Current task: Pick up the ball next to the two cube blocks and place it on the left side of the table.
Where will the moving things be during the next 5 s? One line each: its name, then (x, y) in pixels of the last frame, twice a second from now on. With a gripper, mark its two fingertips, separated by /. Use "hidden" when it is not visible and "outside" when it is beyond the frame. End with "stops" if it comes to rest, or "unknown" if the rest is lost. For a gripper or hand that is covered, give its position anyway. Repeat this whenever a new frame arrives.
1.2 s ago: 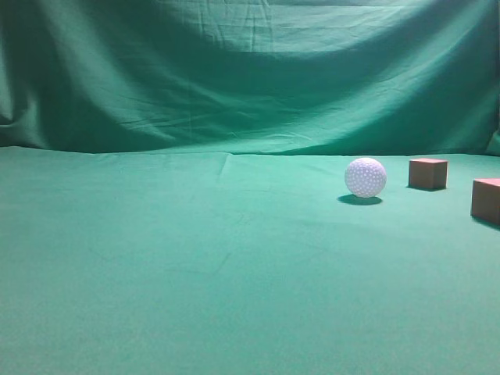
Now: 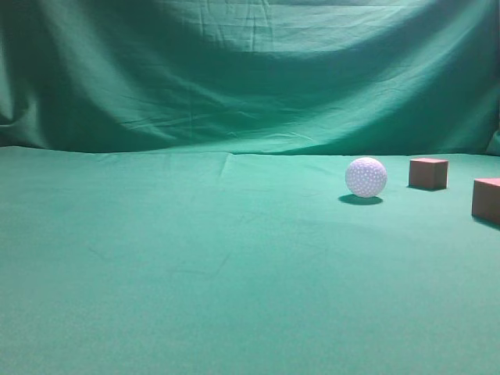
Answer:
white dimpled ball: (366, 177) (366, 177) (366, 177) (366, 177) (367, 177) (367, 177) (234, 73) (36, 118) (7, 160) (12, 169) (12, 170)
robot's right gripper: outside outside outside (435, 22)/(435, 22) (338, 141)/(380, 143) (338, 189)/(360, 188) (213, 78)/(235, 83) (3, 111)/(33, 113) outside/(5, 167) outside/(22, 65) outside

